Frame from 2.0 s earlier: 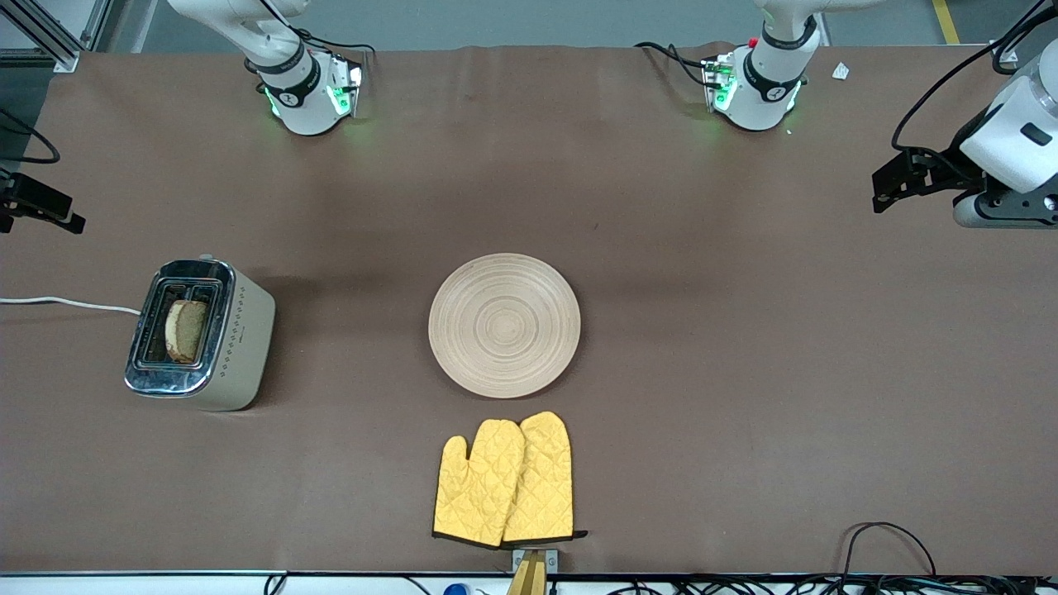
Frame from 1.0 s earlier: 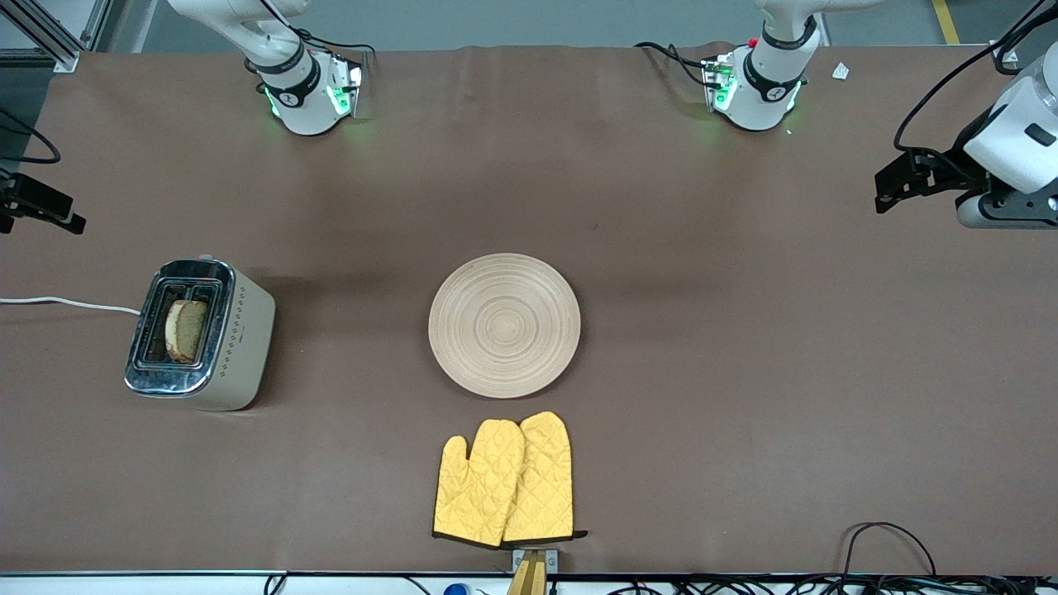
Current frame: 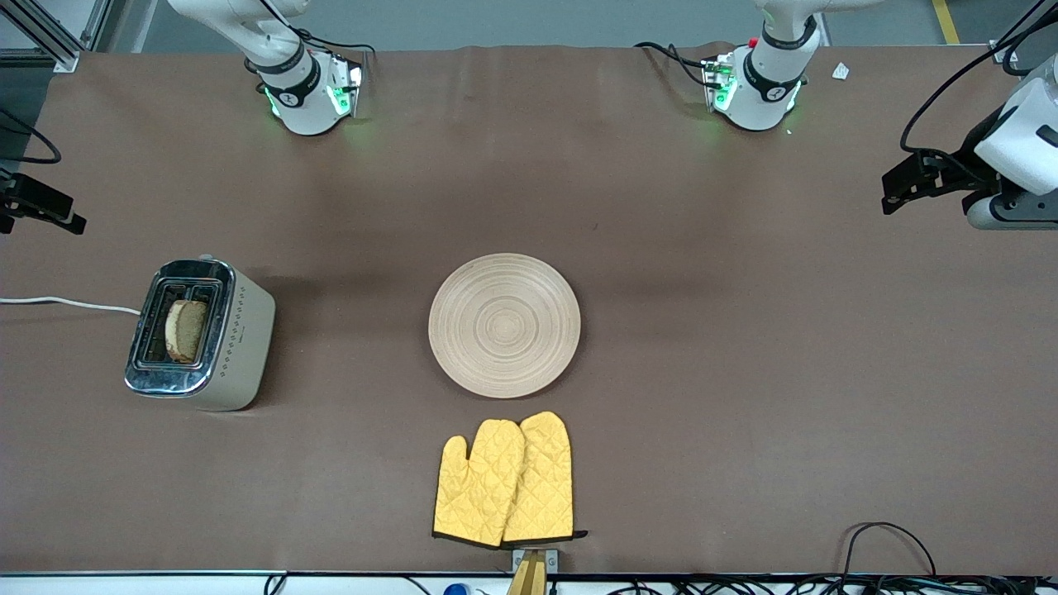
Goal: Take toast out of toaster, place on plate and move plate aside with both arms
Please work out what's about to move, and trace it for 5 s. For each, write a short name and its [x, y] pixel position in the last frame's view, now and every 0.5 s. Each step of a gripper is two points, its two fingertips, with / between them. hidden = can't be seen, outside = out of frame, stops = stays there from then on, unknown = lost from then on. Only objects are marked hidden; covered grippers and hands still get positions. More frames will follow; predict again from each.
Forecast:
slice of toast: [187, 331] [187, 331] [187, 331] [187, 331] [186, 330] [190, 329] [297, 334] [425, 337] [493, 328] [527, 325] [527, 326]
robot's right gripper: [13, 226]/[80, 227] [19, 235]/[85, 236] [100, 303]/[156, 304] [147, 328]/[191, 329] [167, 331]/[173, 331] [166, 325]/[170, 325] [270, 321]/[274, 320] [409, 326]/[412, 326] [493, 328]/[495, 328] [503, 320]/[507, 320] [445, 329]/[478, 319]

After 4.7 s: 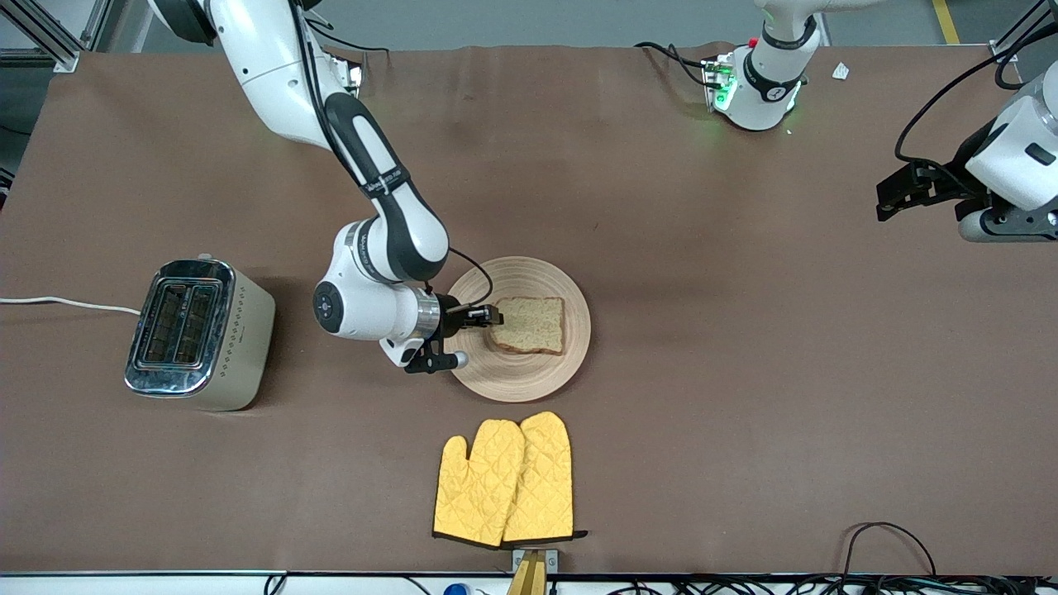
slice of toast: [527, 326] [526, 327] [526, 327] [526, 327] [526, 327] [526, 327] [526, 327] [526, 327] [532, 343] [585, 362] [673, 363]
round wooden plate: [514, 329] [514, 329] [514, 329] [514, 329] [514, 329] [514, 329] [514, 329] [514, 329] [521, 345] [576, 366] [665, 366]
robot's left gripper: [882, 214]/[956, 214] [879, 216]/[951, 215] [841, 226]/[905, 229] [759, 289]/[804, 302] [675, 317]/[702, 330] [618, 319]/[633, 328] [582, 325]/[593, 332] [578, 329]/[582, 331] [578, 336]/[579, 337] [635, 365]/[637, 366] [765, 355]/[766, 356]
robot's right gripper: [484, 322]/[499, 319] [403, 328]/[447, 315] [259, 335]/[312, 334] [135, 333]/[188, 337] [54, 301]/[113, 305] [13, 259]/[83, 259] [43, 258]/[109, 253] [24, 249]/[92, 244] stops

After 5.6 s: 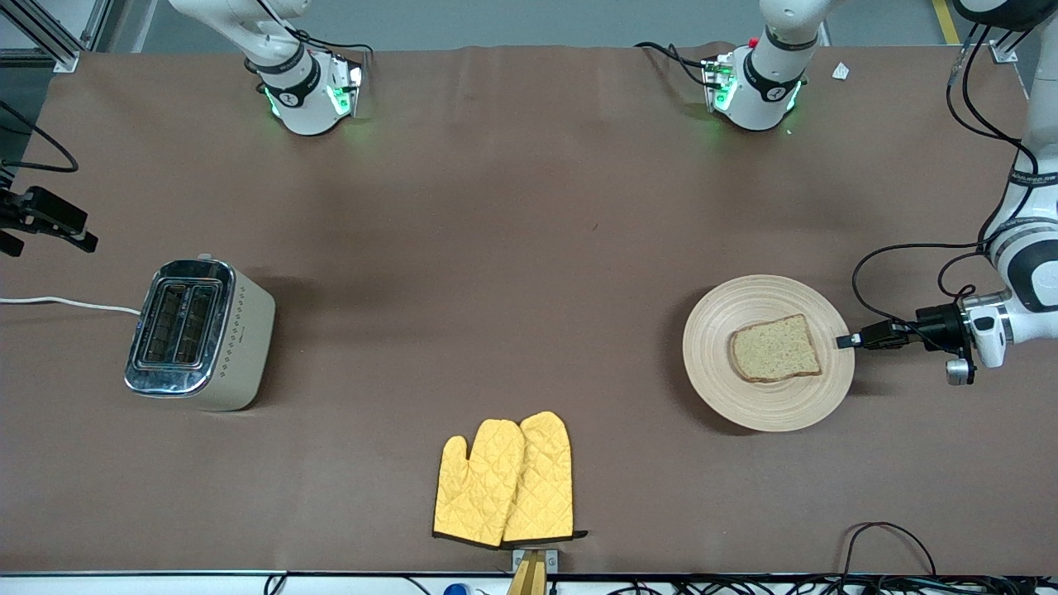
robot's left gripper: [840, 343]/[840, 343] [846, 347]/[847, 348] [864, 355]/[873, 362] [875, 350]/[910, 356] [831, 300]/[885, 299] [849, 259]/[912, 256] [860, 220]/[930, 215] [848, 187]/[921, 182] [847, 185]/[920, 180] [857, 191]/[930, 185] [863, 192]/[935, 186]
robot's right gripper: [22, 250]/[92, 246] [22, 250]/[92, 246] [23, 250]/[92, 246] [31, 256]/[101, 250] [41, 257]/[113, 250] [40, 256]/[113, 249] [3, 252]/[76, 249] outside/[64, 249] [7, 248]/[78, 245] [8, 244]/[80, 241] outside/[68, 244]

